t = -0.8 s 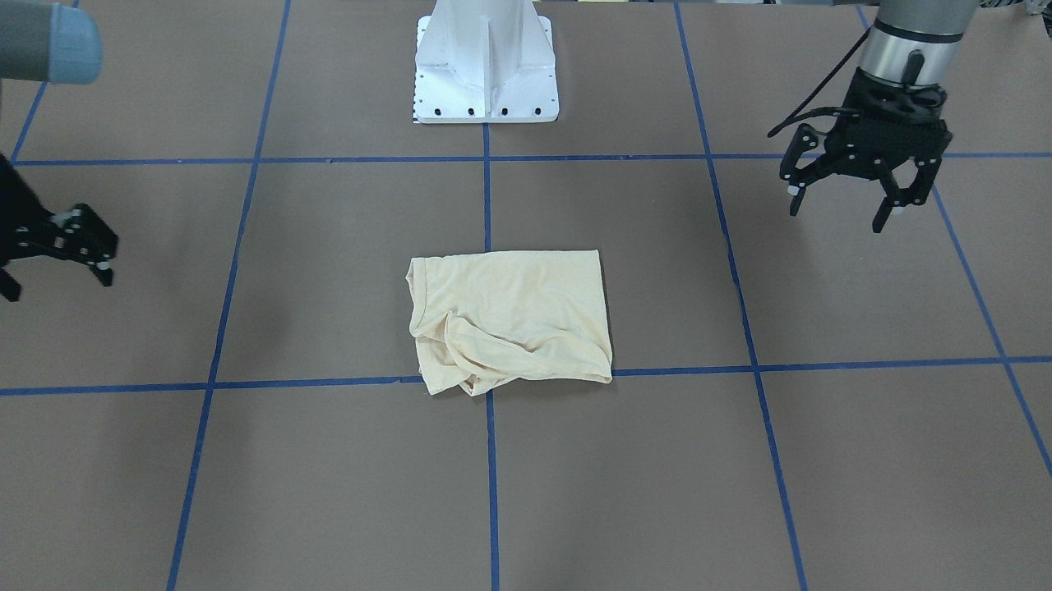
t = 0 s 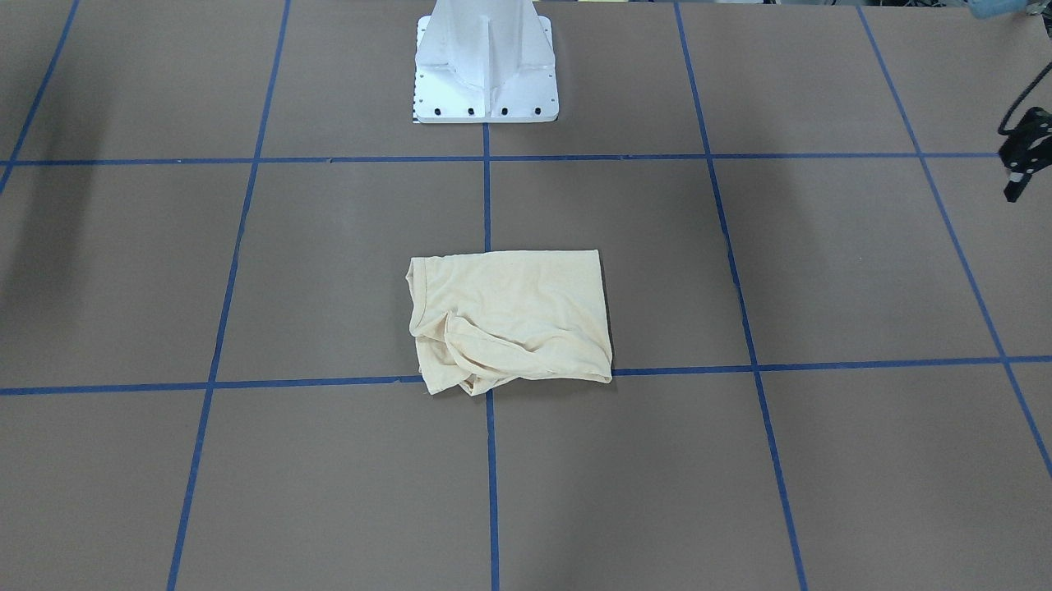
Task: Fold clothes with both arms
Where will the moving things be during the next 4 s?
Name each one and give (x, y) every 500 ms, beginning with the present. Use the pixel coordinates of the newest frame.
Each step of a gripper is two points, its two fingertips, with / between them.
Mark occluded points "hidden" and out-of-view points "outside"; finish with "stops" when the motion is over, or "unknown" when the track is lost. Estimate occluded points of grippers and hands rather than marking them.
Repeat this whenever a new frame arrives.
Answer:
robot's left gripper: outside/(1008, 198) outside outside outside outside stops

